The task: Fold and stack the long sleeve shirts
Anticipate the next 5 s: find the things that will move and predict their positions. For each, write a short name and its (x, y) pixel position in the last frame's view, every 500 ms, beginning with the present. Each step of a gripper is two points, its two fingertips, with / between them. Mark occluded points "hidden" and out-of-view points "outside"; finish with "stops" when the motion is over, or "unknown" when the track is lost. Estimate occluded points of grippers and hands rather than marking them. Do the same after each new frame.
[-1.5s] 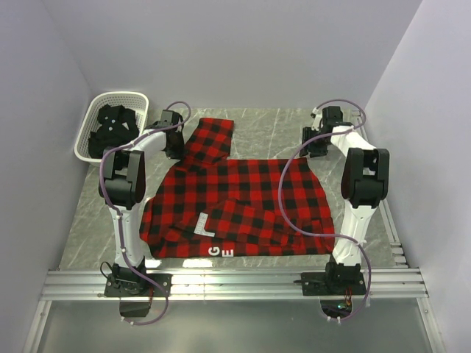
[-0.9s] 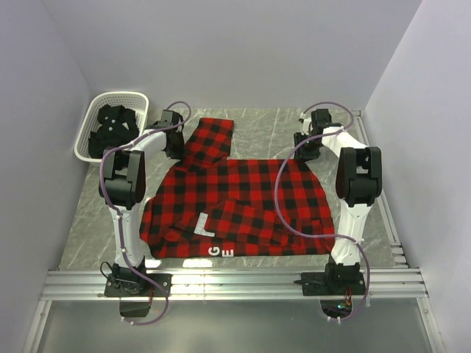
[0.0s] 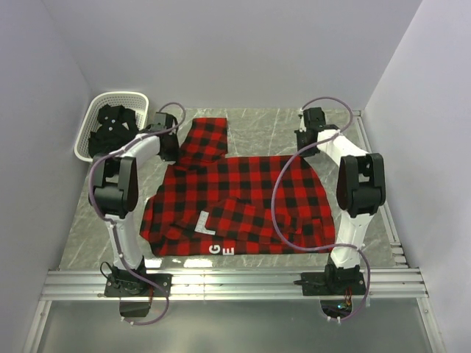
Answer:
robot's left gripper: (177, 159)/(177, 159) (172, 147)/(172, 147) (173, 164)/(173, 164) (172, 191)/(174, 190) (161, 190)/(182, 182) (160, 186)/(181, 178) (164, 173)/(185, 165) (169, 149)/(188, 147) (175, 147)/(191, 148) (185, 148)/(185, 148) (187, 135)/(187, 135)
robot's right gripper: (302, 156)/(302, 156) (309, 155)/(309, 155) (309, 175)/(309, 175) (305, 186)/(307, 187) (298, 171)/(306, 175) (288, 190)/(295, 193) (287, 201)/(295, 203) (275, 188)/(291, 189) (271, 192)/(286, 191) stops

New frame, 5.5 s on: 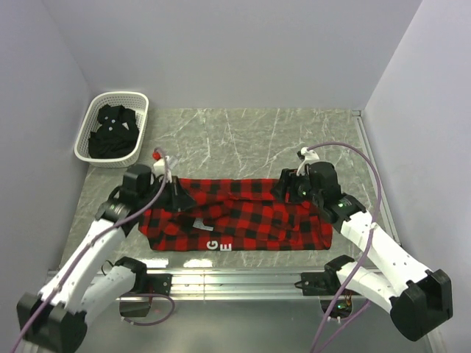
robot's left gripper: (196, 202)/(196, 202) (191, 219)/(193, 219) (166, 191)/(187, 185) (164, 192)/(181, 182) (167, 197)/(184, 188) (166, 200)/(183, 190) (166, 200)/(183, 190) (166, 201)/(183, 191) (166, 200)/(183, 191) (163, 191)/(181, 181) (173, 183)/(187, 174)
robot's right gripper: (271, 191)/(285, 189) (276, 192)/(290, 195) (308, 185)/(317, 193) (312, 187)/(318, 195) (311, 187)/(316, 193) (312, 185)/(315, 190) (311, 185)/(315, 190) (317, 184)/(317, 184) (318, 179)/(321, 182) (299, 163)/(306, 168) (253, 170)/(258, 174)

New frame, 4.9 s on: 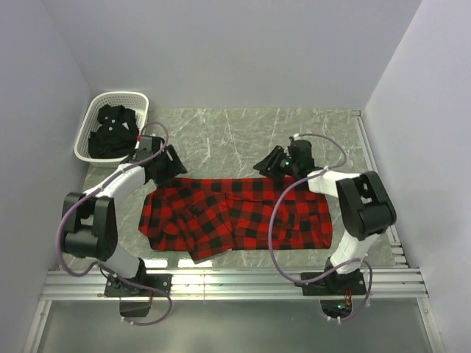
robot's left gripper: (171, 180)/(186, 171) (174, 187)/(187, 176) (170, 187)/(186, 174) (142, 163)/(164, 152) (132, 175)/(156, 164) stops
robot's right gripper: (255, 166)/(260, 171) (285, 173)/(289, 179) (316, 170)/(320, 177) (240, 173)/(247, 170) (202, 207)/(208, 199) (202, 215)/(208, 207) (203, 213)/(203, 213) (205, 205)/(205, 205) (200, 207)/(209, 199) (198, 209)/(208, 202) (200, 207)/(200, 207)

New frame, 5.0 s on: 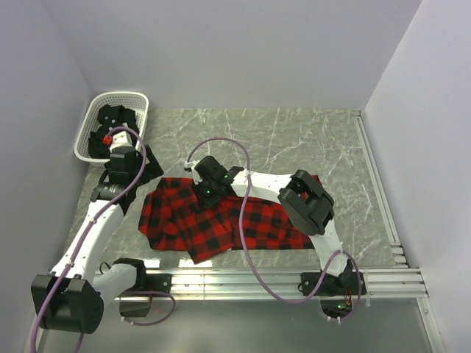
robot's left gripper: (134, 176)/(158, 166) (134, 176)/(158, 166) (140, 174)/(163, 165) (149, 176)/(171, 168) (152, 177)/(174, 170) (153, 177)/(175, 170) (153, 177)/(175, 170) (157, 181)/(179, 174) (158, 184)/(180, 177) (159, 186)/(181, 179) (173, 199)/(192, 191)
robot's right gripper: (200, 207)/(201, 207) (198, 194)/(198, 194) (212, 162)/(212, 162) (251, 167)/(251, 167) (276, 182)/(276, 182) (289, 183)/(289, 183) (299, 197)/(304, 201) (295, 191)/(303, 196) (284, 188)/(290, 193) (287, 187)/(287, 187) (290, 183)/(290, 183)

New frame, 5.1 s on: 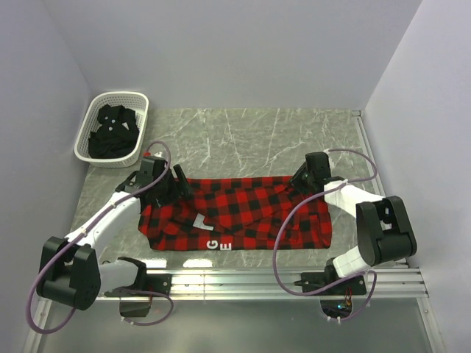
robot's left gripper: (177, 199)/(194, 192) (192, 194)/(197, 191) (185, 190)/(193, 185) (181, 192)/(190, 187) (181, 193)/(189, 188) (182, 195)/(190, 190) (185, 198)/(192, 193) (184, 201)/(190, 197) (185, 197)/(190, 192) (185, 180)/(194, 172) (165, 175)/(181, 161)
robot's right gripper: (288, 181)/(292, 185) (256, 172)/(264, 176) (280, 178)/(289, 184) (291, 181)/(296, 186) (295, 184)/(295, 184) (298, 184)/(299, 186) (260, 170)/(267, 174) (202, 207)/(208, 208) (212, 227)/(218, 228) (229, 232)/(236, 231) (259, 200)/(268, 198)

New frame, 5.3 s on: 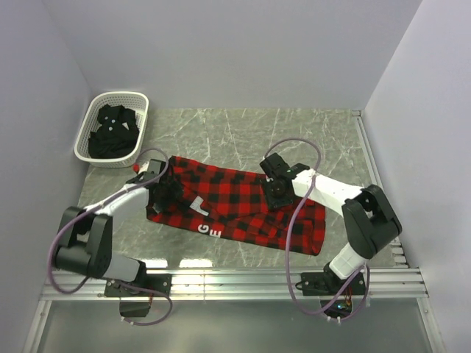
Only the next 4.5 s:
red and black plaid shirt: (238, 206) (239, 201) (230, 193) (224, 190) (224, 190) (223, 191) stops
robot's left gripper: (167, 206)/(181, 195) (179, 172)/(193, 163) (196, 136)/(211, 130) (194, 127)/(213, 120) (178, 137)/(197, 126) (168, 181)/(188, 171) (170, 204)/(190, 194) (174, 216)/(194, 206) (177, 217)/(196, 207) (176, 229)/(194, 217)
robot's right gripper: (270, 209)/(278, 207) (262, 220)/(269, 217) (220, 226)/(226, 222) (231, 197)/(241, 194) (251, 213)/(258, 213) (243, 234)/(251, 233) (244, 229)/(251, 227) (251, 175)/(256, 176) (257, 174)/(258, 175) (265, 189)/(274, 193)

